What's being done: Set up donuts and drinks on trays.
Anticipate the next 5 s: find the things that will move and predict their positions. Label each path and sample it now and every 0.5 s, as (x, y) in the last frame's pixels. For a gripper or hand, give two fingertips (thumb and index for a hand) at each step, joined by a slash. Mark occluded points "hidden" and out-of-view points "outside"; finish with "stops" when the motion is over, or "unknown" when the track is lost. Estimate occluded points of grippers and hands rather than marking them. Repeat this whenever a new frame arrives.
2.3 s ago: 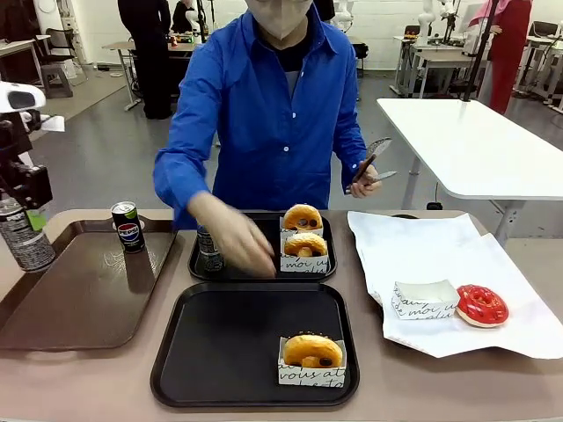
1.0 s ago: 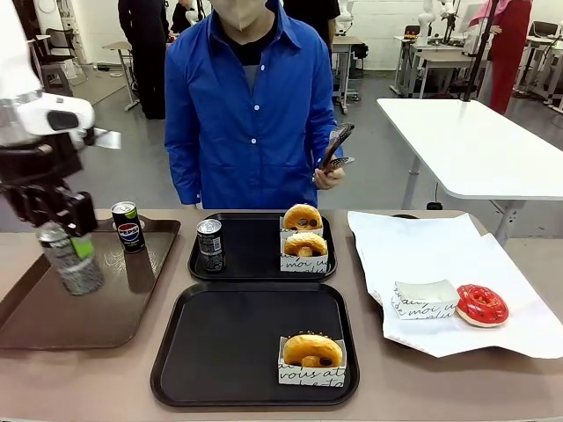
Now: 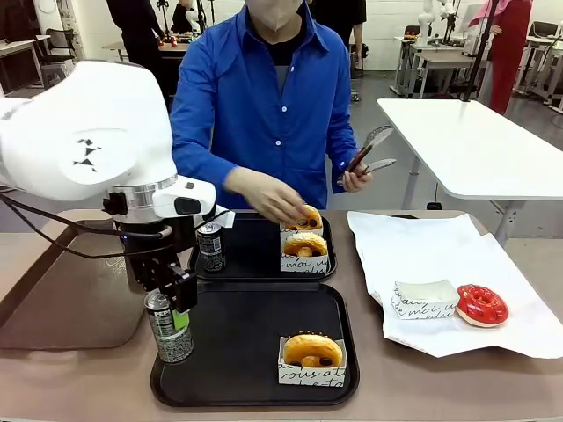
black soda can: (169, 326) (95, 301) (25, 295) (25, 298) (27, 299) (51, 290) (106, 277) (148, 290) (165, 311) (179, 321) (125, 314)
white paper box with lettering: (425, 300) (425, 300) (368, 271) (268, 203) (238, 186) (239, 184) (252, 185) (267, 182) (271, 174) (288, 216) (302, 302)
red glazed donut: (480, 305) (480, 305) (480, 305) (480, 305) (480, 305) (478, 305) (430, 254) (340, 171) (283, 162) (283, 202) (299, 293)
metal tongs: (365, 161) (379, 161) (376, 163) (394, 195) (439, 240) (462, 261) (425, 225) (360, 167) (323, 152) (354, 124) (386, 120)
hand on the left: (304, 207)/(311, 217) (412, 295)/(418, 307) (362, 252)/(369, 265) (252, 183)/(253, 203) (227, 168)/(224, 190) (229, 167)/(225, 189) (239, 168)/(239, 190) (249, 166)/(256, 186) (250, 163)/(257, 180) (265, 198)/(270, 219) (283, 268)/(276, 296)
hand on the right: (357, 164)/(359, 178) (364, 160)/(372, 177) (363, 164)/(369, 179) (385, 187)/(394, 199) (428, 227)/(431, 238) (451, 252)/(446, 261) (422, 217)/(417, 227) (371, 159)/(368, 177) (336, 147)/(331, 162) (363, 128)/(355, 144) (389, 129)/(377, 142)
robot's left gripper: (181, 327)/(162, 311) (114, 301)/(99, 284) (15, 284)/(3, 268) (16, 287)/(3, 271) (16, 287)/(3, 271) (49, 290)/(36, 271) (113, 267)/(97, 251) (164, 294)/(147, 280) (178, 313)/(160, 300) (191, 321)/(173, 308) (159, 314)/(142, 299)

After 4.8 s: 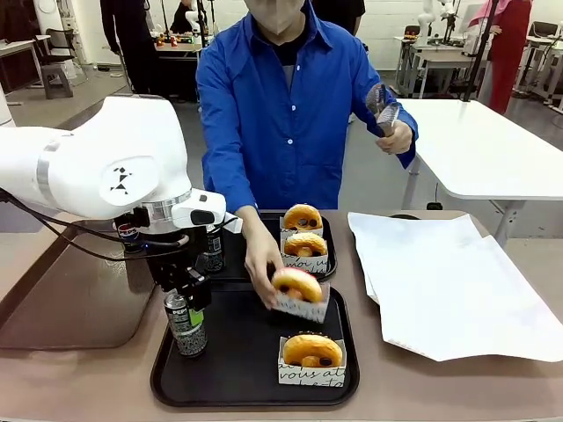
black soda can: (186, 323) (33, 302) (40, 291) (149, 298) (205, 300) (207, 301) stops
red glazed donut: (296, 288) (302, 301) stops
metal tongs: (386, 119) (385, 121) (368, 138) (345, 141) (341, 141) (342, 143) (347, 145) (352, 148) stops
hand on the left: (282, 269)/(277, 300) (284, 266)/(274, 290) (224, 175)/(220, 184) (204, 208)/(199, 215) outside outside outside outside outside outside outside
hand on the right: (390, 128)/(377, 142) (388, 131)/(376, 143) (361, 146)/(350, 159) (340, 147)/(329, 160) (336, 147)/(324, 160) (336, 148)/(324, 161) (342, 151)/(330, 164) (347, 155)/(335, 166) stops
robot's left gripper: (195, 323)/(177, 310) (24, 291)/(15, 272) (41, 284)/(29, 267) (167, 302)/(144, 289) (219, 300)/(196, 289) (225, 302)/(193, 287) (226, 291)/(189, 273) (201, 293)/(166, 266) (188, 296)/(153, 268) (190, 296)/(155, 268) (131, 227)/(88, 217)

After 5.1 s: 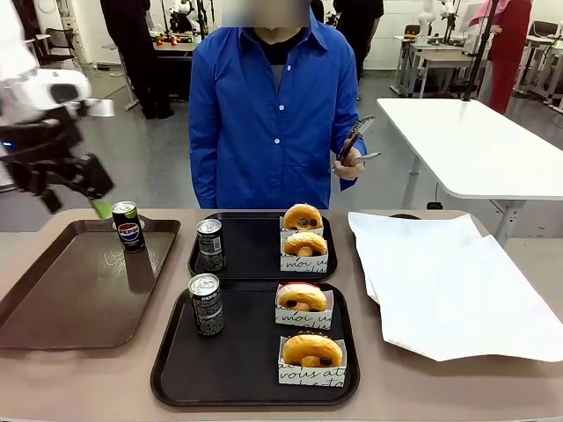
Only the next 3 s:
robot's left gripper: (109, 217)/(65, 212) (56, 231)/(6, 231) (64, 213)/(25, 228) outside outside outside outside

